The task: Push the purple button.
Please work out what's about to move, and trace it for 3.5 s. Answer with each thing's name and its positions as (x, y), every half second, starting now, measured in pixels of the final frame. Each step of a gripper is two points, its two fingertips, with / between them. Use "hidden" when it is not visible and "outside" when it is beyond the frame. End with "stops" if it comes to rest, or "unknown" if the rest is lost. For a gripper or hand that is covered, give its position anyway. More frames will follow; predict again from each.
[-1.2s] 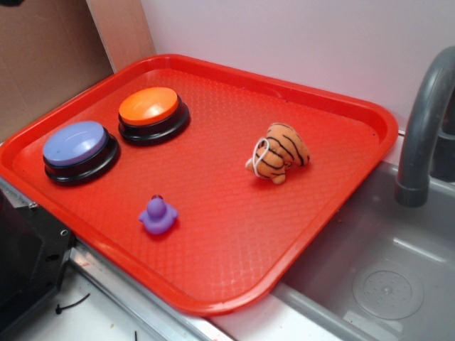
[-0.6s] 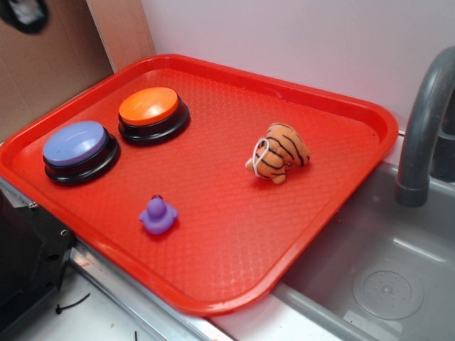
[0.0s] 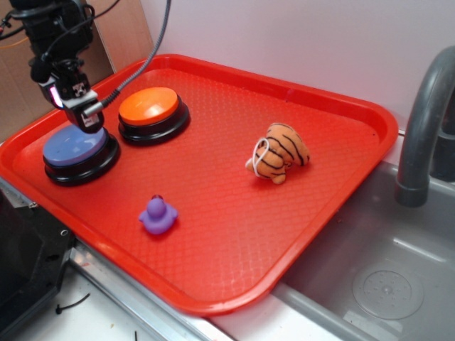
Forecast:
robot's right gripper: (70, 106)/(94, 123) (71, 125)/(94, 145) (44, 83)/(70, 103) (25, 61)/(55, 79) (50, 100)/(77, 119) (72, 124)/(98, 143) (67, 114)/(94, 133) (47, 75)/(76, 93)

